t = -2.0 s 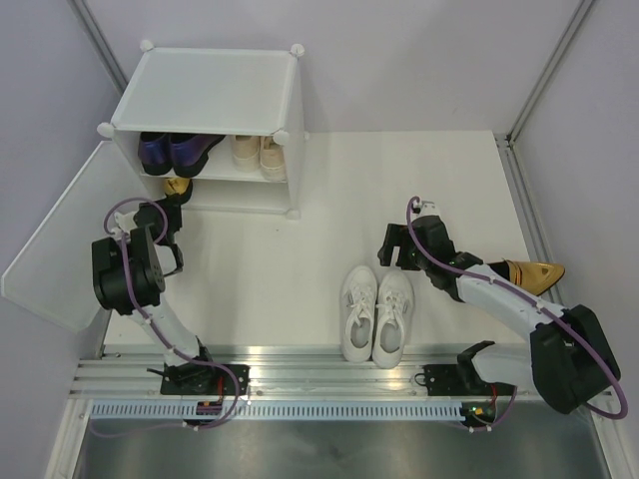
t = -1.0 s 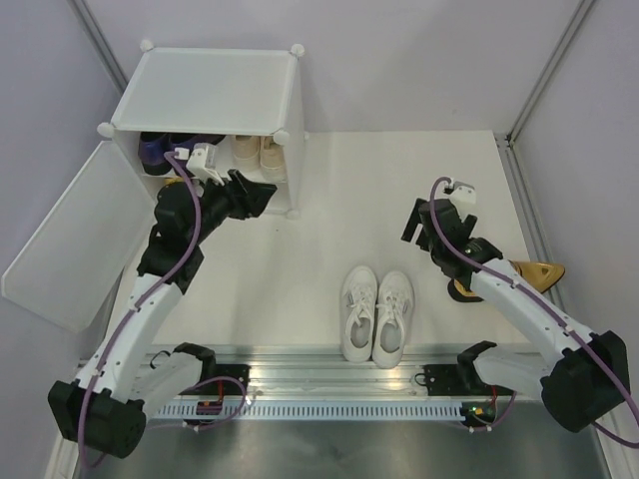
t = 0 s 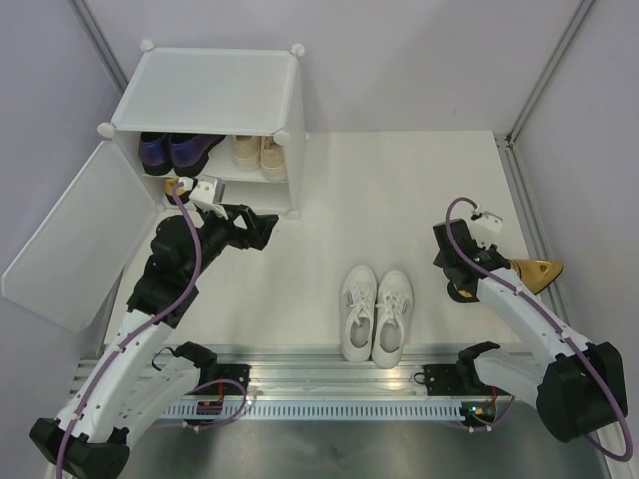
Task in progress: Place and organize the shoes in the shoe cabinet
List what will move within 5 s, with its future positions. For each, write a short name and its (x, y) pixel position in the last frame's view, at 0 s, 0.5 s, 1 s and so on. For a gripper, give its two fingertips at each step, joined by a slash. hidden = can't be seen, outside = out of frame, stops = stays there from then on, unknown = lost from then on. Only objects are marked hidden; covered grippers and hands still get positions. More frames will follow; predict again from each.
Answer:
gold shoe with black sole: (506, 278) (495, 255) (456, 223) (385, 219) (335, 220) (286, 222) (237, 224) (231, 211) stops
robot's left gripper: (244, 205)/(275, 214) (233, 203)/(267, 210) (226, 203)/(261, 207) (204, 203)/(241, 202) (177, 210)/(215, 202) (163, 223)/(200, 212) (156, 227)/(193, 214) (157, 227)/(193, 214) (157, 227)/(193, 214) (152, 229)/(188, 214) (166, 223)/(206, 213)
robot's right gripper: (448, 260)/(469, 270) (446, 258)/(446, 258) (433, 222)/(433, 222) (367, 220)/(367, 220) (296, 269)/(296, 269) (256, 274)/(256, 274) (229, 242)/(229, 242) (222, 222)/(222, 222) (206, 223)/(218, 205) (211, 223)/(223, 204) (255, 250)/(266, 231)

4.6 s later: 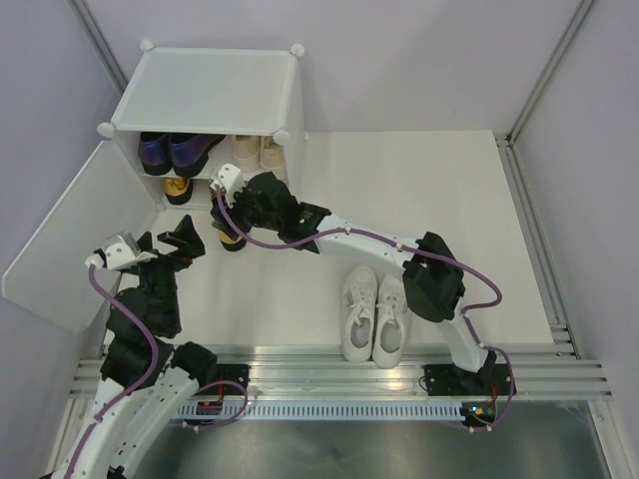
gold shoe with black sole: (231, 211) (231, 211) (231, 211) (231, 211) (232, 210) (230, 209) (224, 200) (216, 186) stops
robot's left gripper: (150, 230)/(186, 214) (175, 220)/(216, 214) (208, 229)/(244, 229) (222, 236)/(253, 234) (217, 237)/(246, 235) (220, 234)/(242, 233) (207, 223)/(230, 223) (199, 203)/(221, 205) (198, 198)/(219, 199) (198, 195)/(220, 196) (190, 197)/(218, 197)
robot's right gripper: (214, 224)/(225, 206) (271, 255)/(284, 234) (352, 248)/(375, 235) (361, 247)/(385, 236) (363, 246)/(387, 236) (364, 246)/(388, 236) (363, 247)/(387, 237) (362, 247)/(387, 237) stops

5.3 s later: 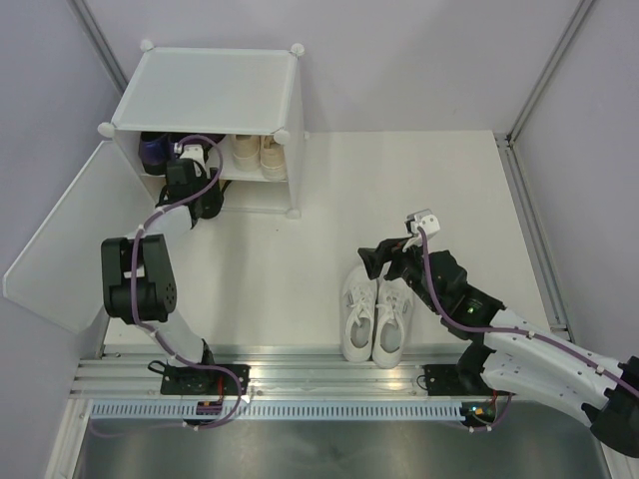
robot's left gripper: (185, 197)/(213, 195) (190, 199)/(206, 195) (196, 213)/(208, 211) (196, 209)/(206, 207) (194, 208)/(210, 206) (193, 206)/(210, 203) (198, 216)/(207, 208) (202, 216)/(204, 208) (199, 220)/(199, 214) (198, 210)/(198, 205) (196, 199)/(195, 194)

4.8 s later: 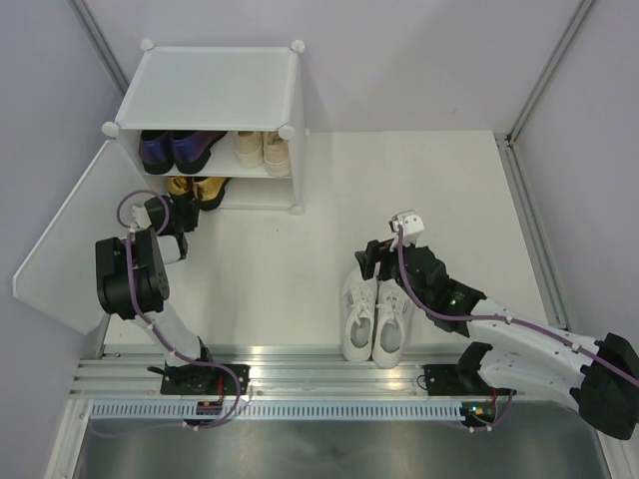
white lace-up sneaker: (358, 313) (358, 313) (358, 313) (358, 313) (358, 313) (358, 313) (358, 313) (358, 313) (358, 313) (358, 313) (317, 291)
robot's left gripper: (197, 206)/(197, 200) (194, 189)/(193, 184) (200, 207)/(200, 202) (205, 203)/(205, 198) (206, 191)/(205, 186) (206, 189)/(206, 179) (207, 191)/(215, 169) (216, 197)/(243, 193) (223, 209)/(254, 213) (216, 209)/(249, 212) (210, 210)/(244, 212)
robot's right gripper: (356, 253)/(381, 245) (356, 254)/(381, 246) (356, 254)/(381, 246) (355, 254)/(380, 246) (355, 255)/(380, 247) (354, 255)/(380, 247) (349, 255)/(374, 247) (349, 280)/(365, 274) (348, 293)/(369, 286) (357, 300)/(367, 297) (331, 283)/(332, 282)

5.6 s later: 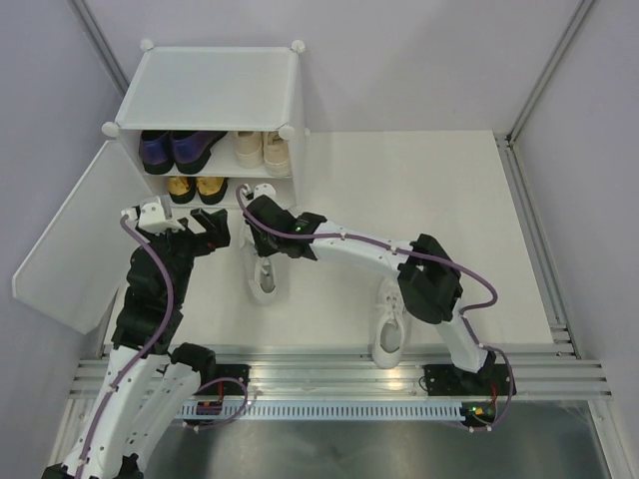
white lace-up sneaker: (260, 259) (256, 236) (247, 223) (247, 223) (247, 224) (247, 224) (247, 224) (247, 224) (245, 224) (238, 203) (236, 196)
robot's left gripper: (188, 217)/(223, 209) (187, 221)/(222, 211) (193, 222)/(228, 213) (191, 222)/(227, 213) (184, 221)/(219, 210) (203, 224)/(238, 217) (226, 241)/(259, 240) (233, 247)/(261, 249) (243, 250)/(243, 250) (233, 228)/(233, 228) (230, 220)/(230, 220)
robot's right gripper: (260, 244)/(262, 243) (259, 221)/(260, 221) (247, 207)/(254, 206) (242, 209)/(259, 204) (239, 222)/(255, 214) (291, 248)/(310, 237) (339, 255)/(363, 245) (349, 253)/(372, 244) stops

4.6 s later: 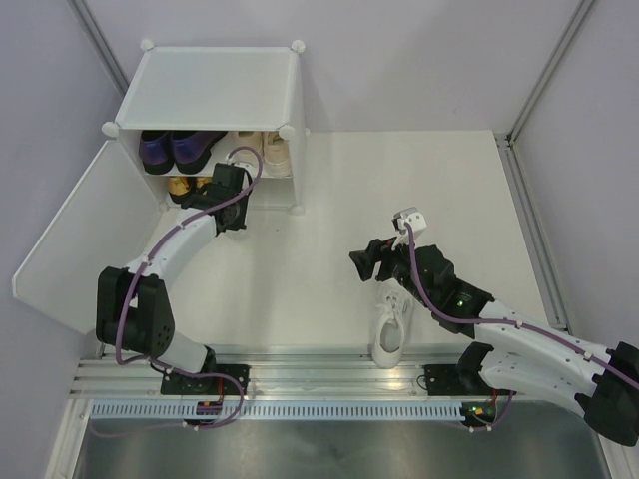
white lace-up sneaker: (237, 199) (236, 196) (239, 185) (240, 179) (241, 178) stops
robot's left gripper: (233, 222)/(233, 222) (231, 217)/(231, 217) (236, 206)/(236, 206) (238, 198)/(238, 198) (230, 192)/(246, 195) (230, 192)/(246, 194) (235, 195)/(237, 196) (239, 208)/(239, 208) (240, 201)/(240, 201) (241, 192)/(241, 192) (243, 192)/(243, 192)

